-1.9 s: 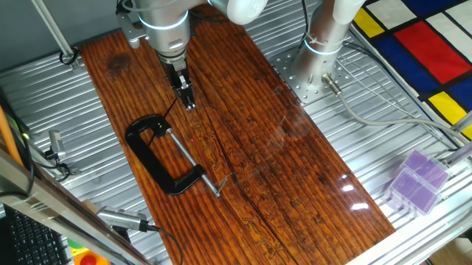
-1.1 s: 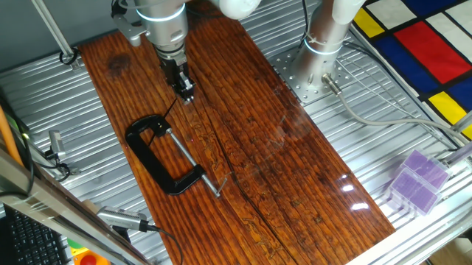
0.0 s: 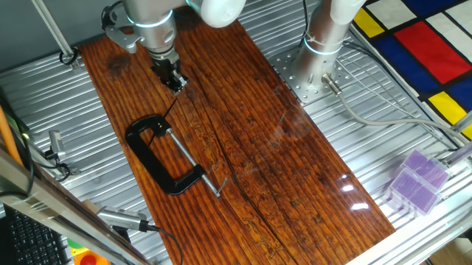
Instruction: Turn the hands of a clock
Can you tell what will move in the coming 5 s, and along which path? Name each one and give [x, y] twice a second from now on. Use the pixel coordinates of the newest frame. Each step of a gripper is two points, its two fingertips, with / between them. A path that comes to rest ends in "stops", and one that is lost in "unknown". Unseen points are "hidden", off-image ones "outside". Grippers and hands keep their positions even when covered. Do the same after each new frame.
gripper: [175, 93]/[175, 93] [172, 96]/[172, 96] [167, 101]/[167, 101] [168, 100]/[168, 100] [167, 100]/[167, 100] [167, 100]/[167, 100] [167, 100]/[167, 100] [167, 99]/[167, 99] [167, 101]/[167, 101] [169, 100]/[169, 100] [171, 103]/[171, 103]

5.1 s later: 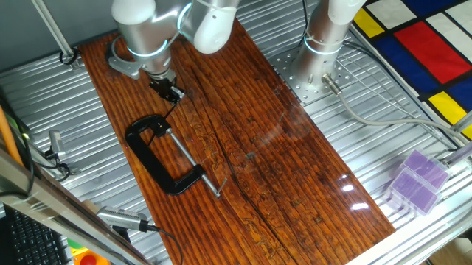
long black clock hand: [170, 112] [171, 114] [173, 116] [174, 117] [175, 119] [176, 124] [176, 126] [176, 127] [176, 131] [174, 133] [172, 135]
gripper: [172, 103]/[172, 103] [178, 107]/[178, 107] [180, 109]/[180, 109] [182, 111]/[182, 111] [183, 114]/[183, 114] [185, 122]/[185, 122] [183, 123]/[183, 123] [181, 125]/[181, 125] [179, 128]/[179, 128] [176, 130]/[176, 130] [175, 132]/[175, 132]

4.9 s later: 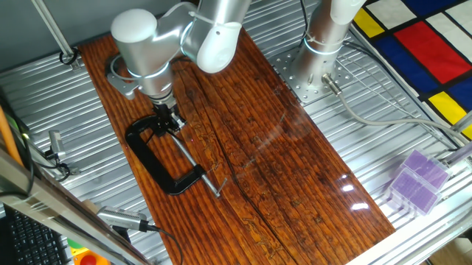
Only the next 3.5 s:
gripper: [175, 131]/[175, 131] [174, 133]/[174, 133] [172, 134]/[172, 134] [172, 133]/[172, 133] [176, 126]/[176, 126] [183, 120]/[183, 120] [193, 114]/[193, 114] [199, 112]/[199, 112]

